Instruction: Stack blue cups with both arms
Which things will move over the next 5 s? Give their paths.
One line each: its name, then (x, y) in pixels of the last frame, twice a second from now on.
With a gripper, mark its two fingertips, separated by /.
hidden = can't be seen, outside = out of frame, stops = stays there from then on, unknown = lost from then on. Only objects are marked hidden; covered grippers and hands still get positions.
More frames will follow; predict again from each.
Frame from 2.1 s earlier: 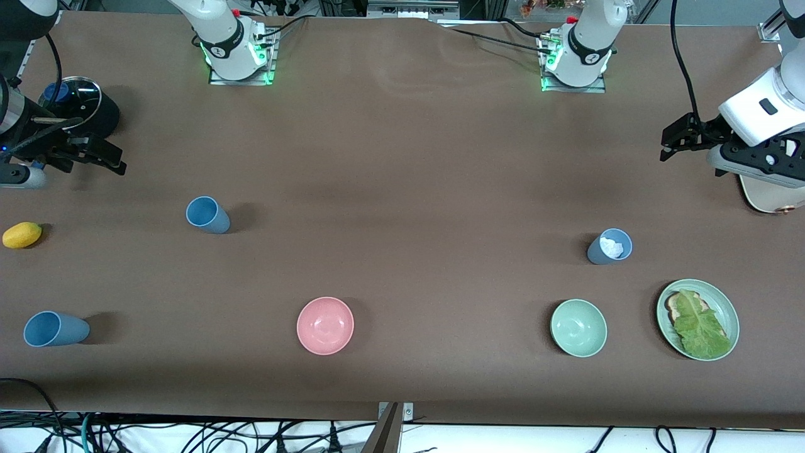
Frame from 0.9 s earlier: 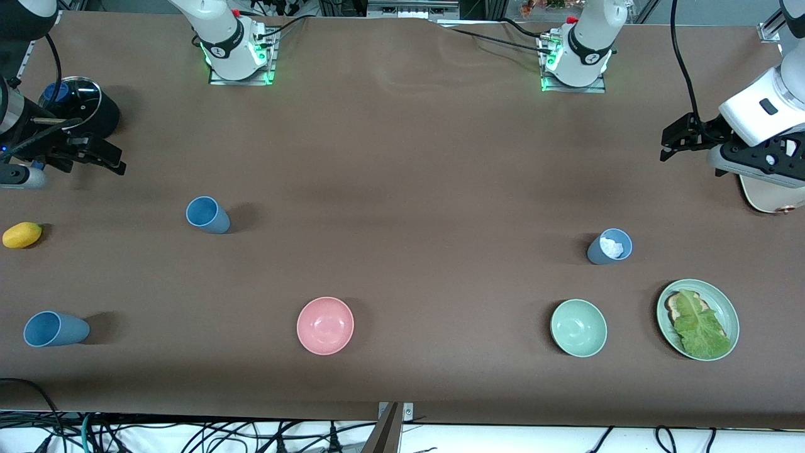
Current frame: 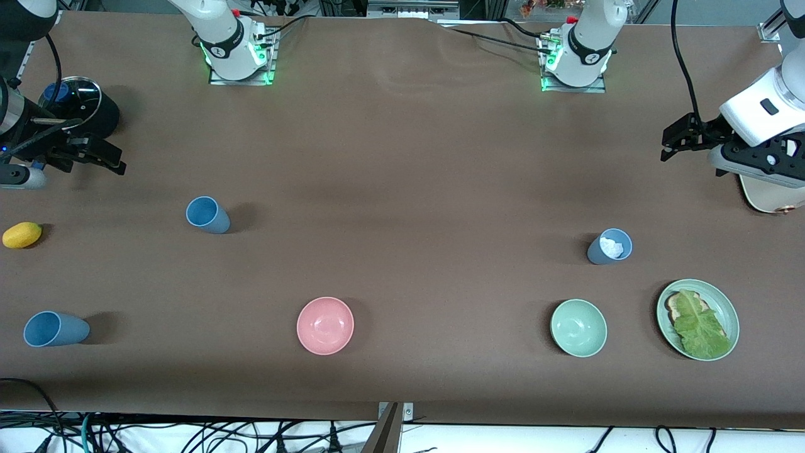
blue cup with white contents: (610, 247) (610, 247) (610, 247) (610, 247) (610, 247) (610, 247) (609, 246) (606, 243) (566, 239) (490, 231) (441, 227)
robot's left gripper: (665, 156)/(716, 170) (665, 156)/(716, 170) (665, 157)/(716, 171) (662, 170)/(710, 182) (662, 221)/(706, 230) (624, 239)/(661, 248) (615, 237)/(641, 246) (621, 246)/(624, 247) (589, 245)/(591, 246) (488, 221)/(490, 221) (455, 226)/(457, 226)
robot's right gripper: (73, 168)/(121, 170) (73, 168)/(121, 170) (73, 168)/(121, 170) (73, 168)/(121, 170) (73, 168)/(121, 171) (73, 168)/(121, 171) (73, 168)/(121, 171) (75, 173)/(122, 176) (87, 178)/(132, 182) (126, 208)/(165, 210) (153, 211)/(188, 212)

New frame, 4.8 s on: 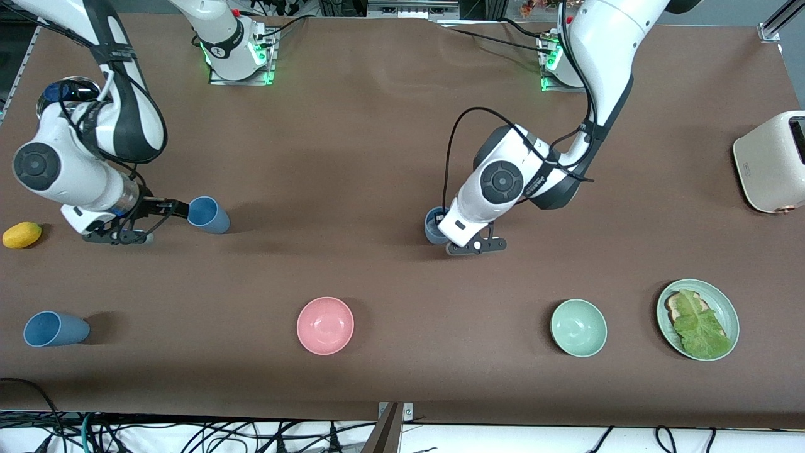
empty blue cup: (208, 215) (208, 215) (208, 215) (208, 212) (217, 210) (264, 207) (331, 203) (398, 199) (440, 204) (443, 210) (442, 215)
robot's left gripper: (453, 223)/(455, 222) (450, 229)/(466, 227) (482, 214)/(521, 210) (571, 199)/(616, 201) (649, 187)/(697, 197) (676, 170)/(726, 180) stops
robot's right gripper: (148, 213)/(184, 215) (159, 208)/(193, 209) (165, 208)/(198, 208) (182, 208)/(192, 208) (194, 207)/(197, 207) (246, 203)/(248, 203) (328, 188)/(330, 189) (399, 184)/(401, 185) (428, 196)/(430, 198) (430, 201)/(432, 202) (431, 206)/(432, 207)

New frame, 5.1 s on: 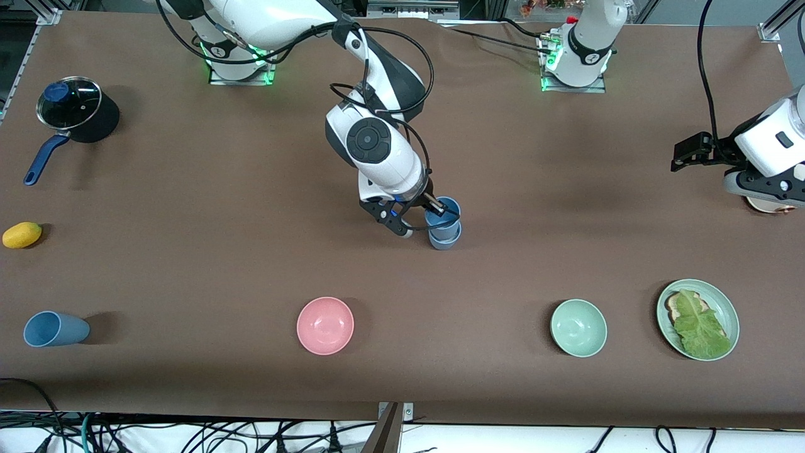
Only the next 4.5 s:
robot's right gripper: (431, 206)/(432, 207) (427, 205)/(435, 211) (422, 202)/(440, 215) (388, 196)/(419, 216) (295, 200)/(332, 212) (206, 199)/(246, 208) (147, 185)/(189, 191) (76, 144)/(124, 149) (64, 142)/(113, 147) (71, 153)/(118, 158)

